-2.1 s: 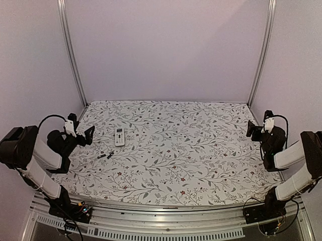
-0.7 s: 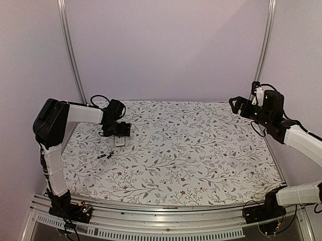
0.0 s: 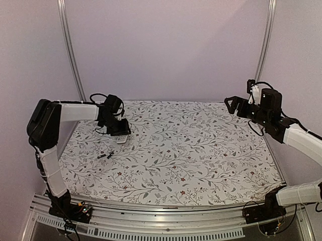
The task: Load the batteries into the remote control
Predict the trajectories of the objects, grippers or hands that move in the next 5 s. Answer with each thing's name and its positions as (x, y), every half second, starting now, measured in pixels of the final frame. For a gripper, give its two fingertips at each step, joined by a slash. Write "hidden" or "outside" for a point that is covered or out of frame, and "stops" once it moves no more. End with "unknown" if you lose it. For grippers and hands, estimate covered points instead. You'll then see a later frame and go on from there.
white remote control: (122, 135) (134, 133) (145, 130) (147, 133) (148, 135) (156, 128) (156, 124) (156, 122) (156, 122) (156, 123) (157, 115)
grey battery cover: hidden hidden hidden hidden (143, 139) (153, 131) (153, 127) (154, 125) (154, 125) (154, 126) (153, 119)
robot's left gripper: (122, 134)/(129, 133) (134, 94)/(135, 96) (153, 128)/(148, 132) (156, 132)/(150, 136) (157, 132)/(148, 138) (152, 105)/(146, 125) (155, 116)/(152, 131) (155, 125)/(154, 130) (155, 127)/(155, 131) (155, 127)/(155, 132) (145, 113)/(145, 139)
robot's right gripper: (225, 100)/(240, 104) (181, 108)/(187, 84) (163, 133)/(162, 102) (158, 135)/(156, 122) (158, 136)/(156, 127) (160, 130)/(160, 125) (159, 125)/(159, 120) (159, 121)/(159, 116) (157, 126)/(160, 102) (155, 121)/(156, 113) (156, 112)/(157, 109)

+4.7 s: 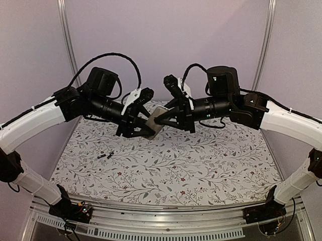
white remote control: (156, 123) (157, 109) (158, 96) (156, 97) (156, 98) (155, 99) (155, 100) (155, 102) (156, 106) (156, 108) (156, 111)
grey battery cover: (154, 126) (152, 114) (151, 102) (149, 103) (148, 104) (148, 105) (149, 105) (151, 106) (153, 109) (153, 111) (153, 113)
robot's left gripper: (156, 123)/(154, 133) (134, 117)/(139, 147) (126, 94)/(145, 122) (135, 92)/(151, 116) (139, 95)/(151, 114) (140, 98)/(150, 113) (142, 98)/(151, 113) (144, 101)/(151, 115) (149, 111)/(155, 124) (152, 114)/(157, 128) (152, 115)/(157, 128)
robot's right gripper: (155, 119)/(156, 115) (164, 99)/(165, 97) (168, 85)/(167, 83) (164, 89)/(163, 88) (164, 89)/(163, 87) (164, 89)/(163, 87) (163, 91)/(168, 84) (158, 84)/(180, 77) (148, 122)/(168, 109) (154, 121)/(171, 112) (153, 120)/(168, 113)

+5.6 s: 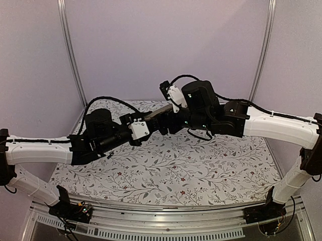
white remote control: (157, 113) (157, 115) (158, 116) (162, 133) (164, 148) (163, 148) (168, 137) (165, 140) (165, 142) (163, 138) (159, 127)
grey battery cover: (154, 116) (155, 117) (156, 117) (158, 133) (158, 147) (157, 147) (164, 136) (161, 139) (162, 141) (162, 138) (161, 128)
robot's left gripper: (151, 113)/(156, 126) (151, 113)/(156, 126) (150, 113)/(155, 126) (153, 125)/(156, 139) (156, 141)/(154, 155) (155, 141)/(153, 155) (154, 127)/(152, 155) (164, 130)/(162, 155) (165, 132)/(164, 151) (162, 124)/(165, 142) (159, 118)/(165, 133)
robot's right gripper: (152, 120)/(169, 111) (154, 119)/(166, 113) (160, 121)/(171, 116) (163, 134)/(177, 114) (171, 163)/(173, 137) (170, 158)/(171, 144) (173, 150)/(174, 133) (170, 153)/(170, 136) (169, 154)/(169, 137) (175, 135)/(184, 106) (161, 119)/(172, 109)

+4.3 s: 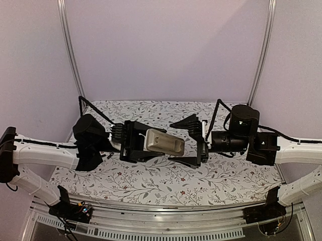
white remote control: (165, 143) (161, 132) (159, 126) (159, 126) (159, 126) (158, 125) (158, 126) (158, 127) (158, 127) (157, 126) (156, 131)
grey battery cover: (163, 142) (161, 133) (161, 127) (161, 127) (161, 127) (160, 127) (160, 128) (159, 128) (159, 128) (159, 127) (160, 130)
robot's left gripper: (165, 132)/(164, 151) (159, 119)/(165, 136) (159, 118)/(165, 133) (158, 117)/(164, 133) (159, 118)/(165, 133) (157, 118)/(163, 133) (158, 119)/(163, 134) (158, 120)/(163, 135) (158, 120)/(163, 135) (157, 118)/(162, 132) (156, 123)/(161, 137)
robot's right gripper: (168, 157)/(170, 126) (175, 99)/(187, 86) (160, 127)/(170, 116) (158, 130)/(167, 118) (158, 129)/(165, 118) (159, 133)/(166, 124) (158, 134)/(165, 123) (159, 129)/(165, 120) (158, 130)/(165, 120) (160, 126)/(167, 119) (164, 128)/(172, 122)

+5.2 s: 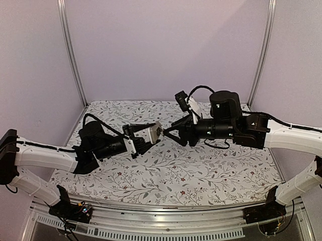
white remote control: (155, 133) (150, 139) (146, 140) (142, 143) (144, 145) (147, 150) (152, 160) (160, 185) (160, 188) (162, 186) (162, 186)
grey battery cover: (161, 132) (173, 155) (178, 160) hidden hidden hidden hidden hidden hidden hidden hidden
robot's left gripper: (155, 125)/(159, 139) (150, 132)/(153, 144) (144, 129)/(148, 142) (141, 131)/(141, 147) (145, 139)/(144, 156) (145, 136)/(145, 153) (130, 129)/(132, 162) (116, 134)/(126, 150) (110, 139)/(122, 147) (109, 140)/(122, 147) (107, 139)/(120, 146)
robot's right gripper: (165, 132)/(172, 126) (180, 141)/(189, 138) (175, 151)/(186, 145) (166, 152)/(167, 121) (150, 160)/(150, 136) (150, 157)/(149, 142) (162, 166)/(159, 153) (172, 183)/(165, 174) (170, 188)/(164, 180) (170, 191)/(169, 182) (168, 193)/(170, 177)

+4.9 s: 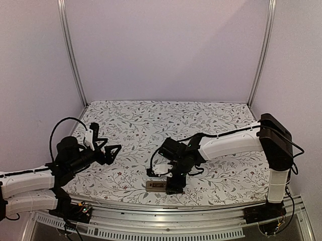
small black battery: hidden (110, 155) (110, 155) (110, 155) hidden (117, 143) (132, 115) (147, 95) (145, 115) (147, 121) (153, 105)
robot's left gripper: (107, 140)/(120, 146) (104, 114)/(117, 125) (97, 140)/(102, 148) (109, 146)/(114, 152) (109, 153)/(114, 157) (115, 148)/(115, 148) (127, 105)/(127, 106) (149, 92)/(149, 93) (145, 115)/(145, 116) (145, 125)/(145, 127) (154, 100)/(154, 101)
robot's right gripper: (168, 194)/(170, 178) (161, 177)/(165, 157) (164, 149)/(175, 131) (166, 150)/(178, 133) (166, 151)/(178, 135) (167, 151)/(179, 134) (162, 135)/(175, 122) (147, 105)/(157, 93) (148, 136)/(154, 113) (150, 135)/(156, 113) (158, 135)/(165, 108)

